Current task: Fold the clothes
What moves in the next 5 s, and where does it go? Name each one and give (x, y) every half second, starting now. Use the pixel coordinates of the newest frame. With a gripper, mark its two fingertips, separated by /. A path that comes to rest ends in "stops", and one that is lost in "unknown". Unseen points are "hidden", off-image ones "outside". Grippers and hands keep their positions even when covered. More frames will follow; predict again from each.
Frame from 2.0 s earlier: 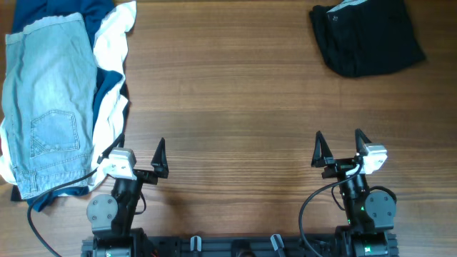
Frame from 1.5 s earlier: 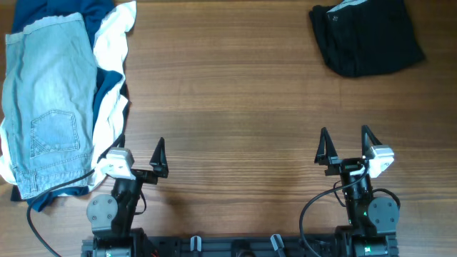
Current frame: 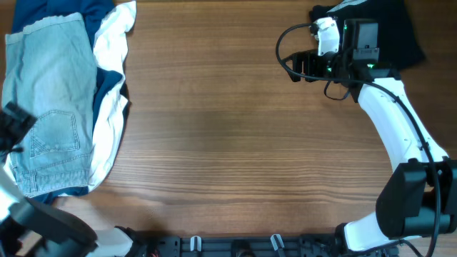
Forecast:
light blue denim shorts: (50, 106) (58, 102) (65, 99) (90, 97) (139, 98) (187, 99) (222, 97) (251, 92) (257, 91) (267, 99) (280, 107)
robot's left gripper: (8, 146)/(33, 116) (13, 153)/(33, 134) (52, 119)/(53, 119) (228, 67)/(228, 67) (230, 59)/(254, 55) (139, 86)/(165, 72) (137, 87)/(164, 74) (146, 96)/(175, 85) (132, 88)/(163, 76) (114, 83)/(144, 70) (124, 92)/(152, 80)
robot's right gripper: (284, 62)/(313, 55) (283, 68)/(311, 62) (290, 54)/(306, 52) (319, 43)/(333, 49) (327, 50)/(345, 57) (254, 63)/(277, 55) (256, 77)/(260, 75) (328, 62)/(335, 64) (252, 93)/(279, 90) (265, 133)/(296, 134) (317, 115)/(341, 130)

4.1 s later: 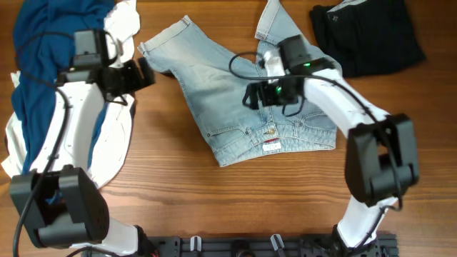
light blue denim shorts: (257, 91) (270, 101) (283, 107) (293, 107) (286, 113) (267, 128) (254, 138) (252, 140) (252, 138) (240, 119) (238, 117)
robot's left gripper: (122, 87)/(152, 74) (113, 82)/(144, 70) (133, 91)/(161, 80) (179, 69)/(203, 68) (179, 85)/(179, 85) (149, 164)/(149, 164) (135, 171)/(153, 161) (107, 143)/(137, 120) (107, 144)/(137, 121) (107, 142)/(137, 120) (106, 133)/(136, 110)
robot's right gripper: (245, 104)/(272, 101) (271, 138)/(303, 138) (320, 110)/(346, 125) (310, 87)/(340, 98) (311, 88)/(339, 99) (279, 78)/(306, 81) (234, 77)/(259, 73) (215, 91)/(238, 85) (221, 87)/(229, 84) (208, 21)/(217, 17) (242, 48)/(272, 46)

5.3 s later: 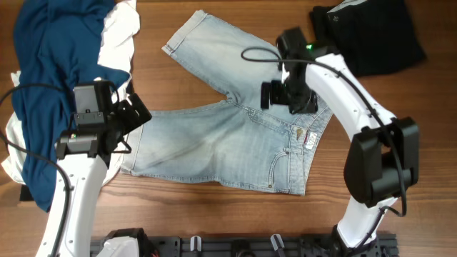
light blue denim shorts: (237, 116) (254, 115) (271, 114) (271, 114) (271, 114) (271, 112) (267, 109) (265, 103) (264, 89) (249, 109) (268, 110)
robot's left gripper: (110, 124)/(142, 105) (117, 131)/(148, 114) (119, 132)/(149, 115) (134, 164)/(160, 139) (174, 188)/(191, 166) (178, 172)/(179, 172) (166, 168)/(166, 168) (164, 165)/(164, 165) (143, 117)/(144, 116) (130, 121)/(130, 121) (185, 53)/(185, 53)
robot's right gripper: (264, 108)/(297, 112) (267, 122)/(298, 128) (314, 98)/(341, 110) (320, 68)/(354, 81) (317, 98)/(349, 115) (317, 120)/(347, 139) (311, 160)/(333, 180) (321, 180)/(322, 180) (337, 136)/(337, 137) (346, 149)/(347, 149) (337, 117)/(337, 118)

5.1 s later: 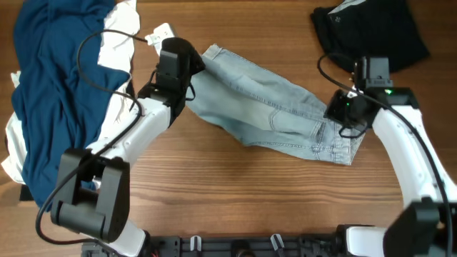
light blue denim shorts: (273, 109) (274, 104) (277, 101) (262, 105) (247, 108) (239, 114) (231, 122) (233, 128) (247, 131) (254, 128) (257, 123)
robot's left gripper: (187, 46)/(187, 46) (183, 34)/(199, 26) (174, 58)/(206, 51) (182, 83)/(206, 81) (179, 97)/(179, 97) (149, 154)/(153, 151) (129, 134)/(155, 117) (115, 117)/(144, 97) (114, 115)/(143, 96) (114, 113)/(143, 95) (119, 114)/(148, 97)
robot's right gripper: (334, 113)/(335, 114) (337, 108)/(343, 111) (337, 78)/(370, 91) (335, 63)/(372, 71) (334, 63)/(368, 73) (283, 84)/(313, 88) (284, 83)/(304, 83) (295, 97)/(296, 97) (323, 133)/(325, 134) (328, 117)/(357, 131) (333, 107)/(334, 107)

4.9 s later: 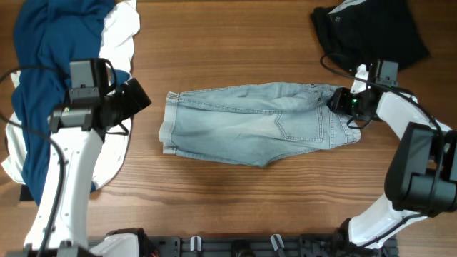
light blue denim shorts: (257, 124) (257, 121) (221, 126) (224, 122) (226, 118) (228, 114) (223, 111) (218, 108) (211, 103) stops
robot's left gripper: (115, 112)/(144, 94) (128, 113)/(155, 98) (128, 112)/(155, 96) (120, 113)/(148, 96) (120, 113)/(148, 96) (120, 113)/(148, 96) (120, 113)/(148, 96) (107, 114)/(134, 95) stops
robot's right gripper: (330, 105)/(341, 108) (337, 96)/(338, 96) (287, 85)/(289, 85) (350, 57)/(352, 58) (279, 75)/(280, 75) (198, 89)/(224, 80) (214, 97)/(238, 88) (202, 118)/(216, 107) (194, 78)/(194, 78) (223, 86)/(241, 79) (233, 111)/(247, 106)

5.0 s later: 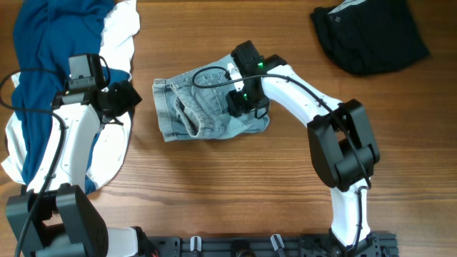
light blue denim shorts: (212, 101) (248, 82) (256, 78) (257, 77) (258, 76) (266, 80) (301, 74) (343, 66) (384, 57) (390, 47) (387, 36)
robot's left gripper: (108, 116)/(134, 97) (108, 115)/(135, 96) (108, 116)/(135, 96) (108, 116)/(135, 96) (107, 116)/(135, 96) (107, 114)/(135, 94) (107, 113)/(135, 93) (106, 112)/(134, 92) (106, 109)/(134, 90) stops
robot's right gripper: (233, 111)/(247, 106) (266, 77)/(292, 73) (216, 97)/(242, 83) (218, 108)/(238, 87) (220, 108)/(235, 89) (234, 95)/(236, 94) (287, 41)/(289, 40) outside (418, 13)/(420, 14) outside outside

